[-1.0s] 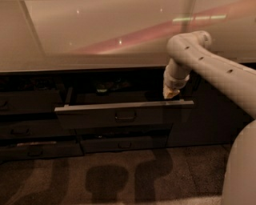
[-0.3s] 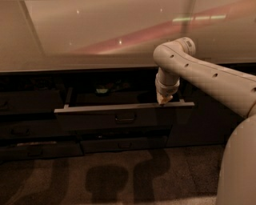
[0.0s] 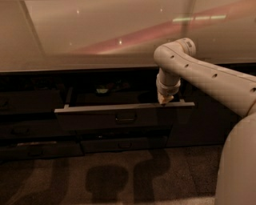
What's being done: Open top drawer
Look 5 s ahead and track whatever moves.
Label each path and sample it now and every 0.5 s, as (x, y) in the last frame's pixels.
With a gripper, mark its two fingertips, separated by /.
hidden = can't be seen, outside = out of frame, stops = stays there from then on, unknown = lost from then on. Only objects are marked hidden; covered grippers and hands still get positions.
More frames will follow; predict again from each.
dark gray drawer: (124, 82) (124, 84) (124, 86) (124, 88) (124, 93) (125, 95) (125, 96) (125, 101) (126, 111) (127, 121) (128, 140)
green snack bag: (113, 83) (113, 85) (113, 87) (113, 90) (112, 94) (112, 97) (112, 98) (113, 102) (113, 113) (113, 124) (113, 145)
robot gripper: (162, 105)/(164, 104) (163, 108)/(165, 106) (164, 111)/(166, 109) (164, 114)/(167, 113) (162, 116)/(165, 114) (163, 117)/(165, 116) (164, 122)/(165, 120) (165, 132)/(167, 129) (168, 145)/(169, 141) (173, 162)/(173, 158) (182, 187)/(181, 182)

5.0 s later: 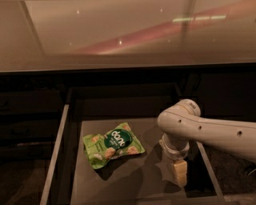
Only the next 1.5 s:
robot gripper: (182, 187)/(181, 182) (181, 183)/(180, 178) (180, 179)/(179, 175) (179, 177)/(178, 173)

